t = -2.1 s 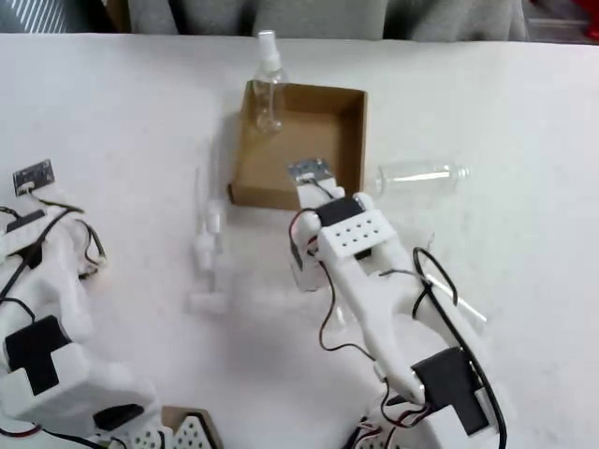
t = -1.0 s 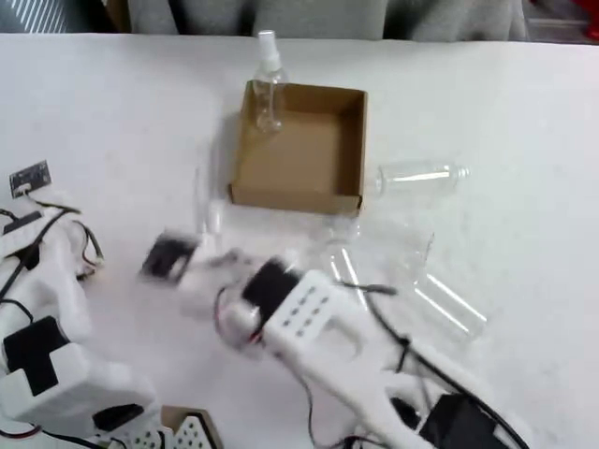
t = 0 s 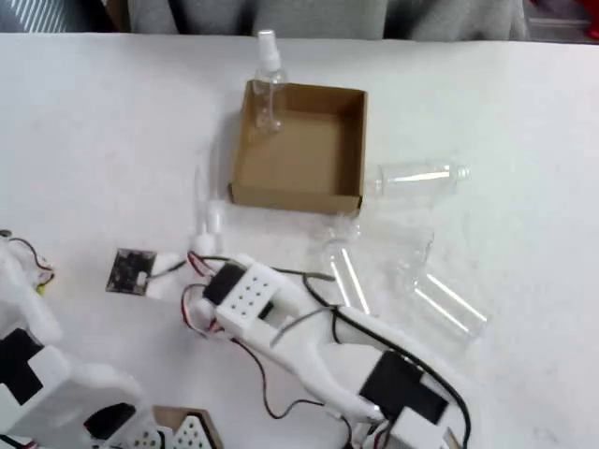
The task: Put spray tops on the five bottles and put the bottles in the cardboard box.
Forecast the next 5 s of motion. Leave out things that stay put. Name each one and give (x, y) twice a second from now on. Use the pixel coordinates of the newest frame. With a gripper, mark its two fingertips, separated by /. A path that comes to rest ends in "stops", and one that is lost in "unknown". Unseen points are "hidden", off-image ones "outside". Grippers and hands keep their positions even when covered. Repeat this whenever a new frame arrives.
clear plastic bottle: (346, 281) (346, 281) (346, 281) (346, 281) (346, 281) (346, 281) (346, 281) (342, 281) (323, 284) (285, 299) (265, 309)
left gripper: (14, 299)/(39, 294) (14, 299)/(39, 294) (14, 299)/(39, 294) (14, 299)/(39, 294) (33, 292)/(62, 288) (156, 285)/(198, 286) (279, 277)/(334, 284) (308, 268)/(360, 270) (292, 267)/(338, 276) (261, 273)/(319, 291) (248, 277)/(313, 299)
right gripper: (220, 323)/(226, 292) (217, 320)/(223, 288) (221, 319)/(224, 288) (220, 312)/(222, 294) (342, 277)/(356, 264) (391, 284)/(406, 276) (439, 290)/(457, 288) (449, 292)/(467, 291) stops

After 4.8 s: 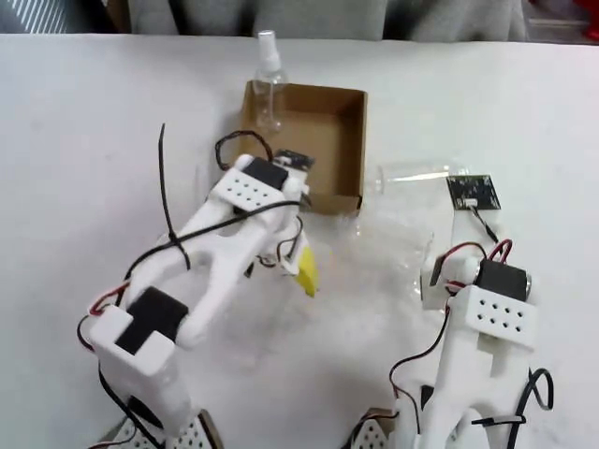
white spray top: hidden hidden hidden hidden hidden hidden hidden hidden (241, 82) (238, 93) (236, 104)
clear plastic bottle: (267, 307) (263, 313) (256, 326) (256, 323) (248, 307) (241, 290) (245, 276) (252, 263) (258, 250) stops
left gripper: (247, 277)/(313, 297) (249, 277)/(313, 300) (247, 283)/(312, 304) (248, 285)/(298, 303) (242, 277)/(289, 295) (235, 268)/(280, 287) (236, 249)/(280, 270) (238, 228)/(282, 252) (240, 206)/(284, 233) stops
right gripper: (449, 292)/(467, 291) (447, 294)/(465, 293) (447, 294)/(465, 293) (447, 294)/(465, 293) (435, 289)/(453, 286) (423, 284)/(440, 280) (361, 223)/(385, 214) (286, 149)/(318, 134) (212, 75)/(251, 53) (211, 87)/(249, 69) (210, 100)/(247, 84)

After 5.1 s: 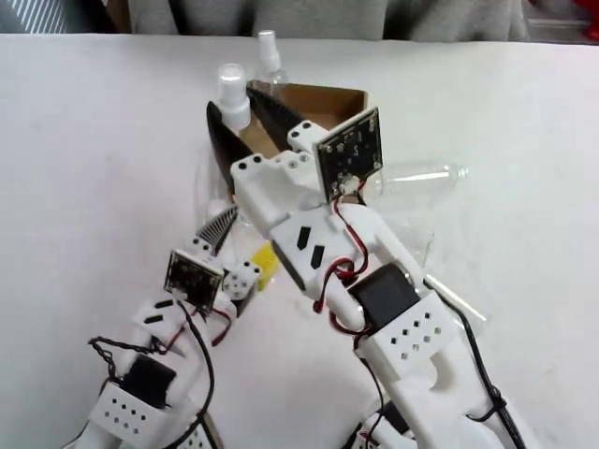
white spray top: (236, 106) (252, 101) (263, 101) (255, 117) (244, 141) (239, 174) (250, 191) (248, 205) stops
left gripper: (240, 206)/(284, 233) (240, 206)/(285, 232) (240, 206)/(285, 231) (240, 206)/(285, 231) (240, 206)/(285, 231) (239, 206)/(286, 231) (238, 208)/(287, 229) (235, 208)/(288, 226) stops
right gripper: (210, 102)/(247, 87) (226, 97)/(264, 83) (238, 96)/(276, 84) (232, 112)/(268, 100) (222, 137)/(256, 124) (219, 172)/(249, 158) (229, 189)/(259, 175) (227, 206)/(261, 183) (226, 202)/(269, 173) (232, 184)/(252, 172) (227, 185)/(237, 180)

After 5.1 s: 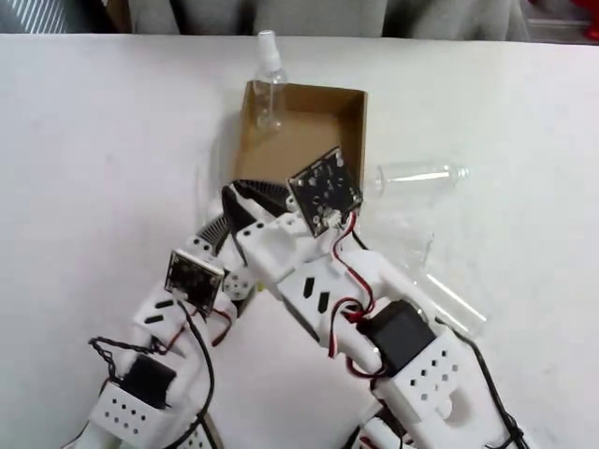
white spray top: (248, 208) (248, 208) (245, 204) (231, 187) (216, 169) (243, 100) (247, 91) (252, 94) (256, 99) stops
clear plastic bottle: (261, 252) (261, 252) (259, 246) (246, 218) (233, 191) (257, 145) (253, 133) (254, 133) (256, 137) stops
left gripper: (235, 209)/(290, 223) (235, 209)/(290, 222) (231, 205)/(288, 217) (212, 185)/(279, 192) (194, 166)/(270, 166) (229, 96)/(288, 104) (234, 87)/(282, 91) (239, 91)/(282, 96) (243, 96)/(284, 102) stops
right gripper: (226, 186)/(234, 181) (277, 161)/(286, 158) (322, 147)/(333, 145) (344, 180)/(355, 179) (367, 213)/(376, 213) stops

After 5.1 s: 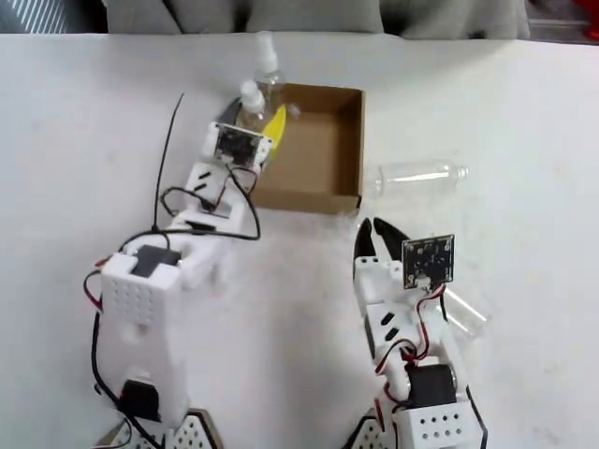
left gripper: (240, 97)/(284, 105) (238, 97)/(284, 107) (233, 106)/(279, 117) (225, 121)/(270, 131) (217, 136)/(262, 146) (180, 176)/(219, 182) (150, 247)/(180, 250) (123, 284)/(148, 285) (117, 290)/(142, 292) stops
right gripper: (367, 218)/(375, 218) (367, 220)/(375, 220) (367, 221)/(375, 221) (367, 221)/(375, 221) (367, 221)/(375, 221) (367, 221)/(375, 221) (373, 209)/(382, 209) (368, 171)/(378, 171) (367, 178)/(379, 175) (344, 178)/(367, 172) (358, 173)/(388, 168)

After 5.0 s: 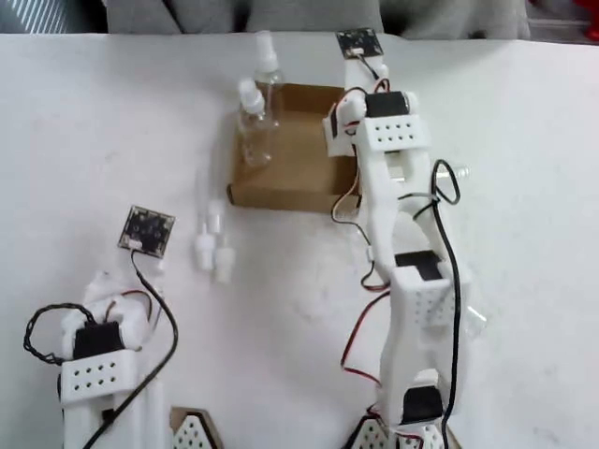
white spray top: (253, 104) (253, 104) (253, 104) (250, 103) (246, 105) (247, 121) (248, 129) (248, 138) (246, 148) (245, 157) (248, 159)
clear plastic bottle: (256, 137) (256, 137) (256, 137) (253, 135) (249, 138) (251, 154) (251, 162) (252, 169) (250, 180) (249, 188) (251, 190)
cardboard box: (298, 148) (298, 148) (298, 148) (296, 148) (294, 151) (296, 163) (297, 171) (297, 180) (297, 187) (297, 194) (298, 195)
clear bottle with spray top: (268, 87) (268, 87) (268, 87) (267, 87) (264, 89) (262, 104) (262, 111) (264, 119) (260, 125) (257, 130) (259, 133)
clear plastic bottle: (387, 239) (387, 239) (387, 239) (387, 239) (387, 241) (387, 246) (387, 250) (387, 254) (390, 258) stops
clear plastic bottle: (446, 303) (446, 303) (446, 303) (446, 303) (445, 303) (444, 305) (444, 308) (443, 311) (447, 314) stops
right gripper: (358, 173)/(388, 168) (360, 176)/(391, 172) (358, 194)/(376, 190) (352, 195)/(368, 191) (356, 197)/(366, 193) (363, 199)/(371, 194) (363, 206)/(371, 201) (363, 214)/(371, 210) (365, 220)/(372, 216) (366, 225)/(373, 222) (366, 225)/(373, 222)

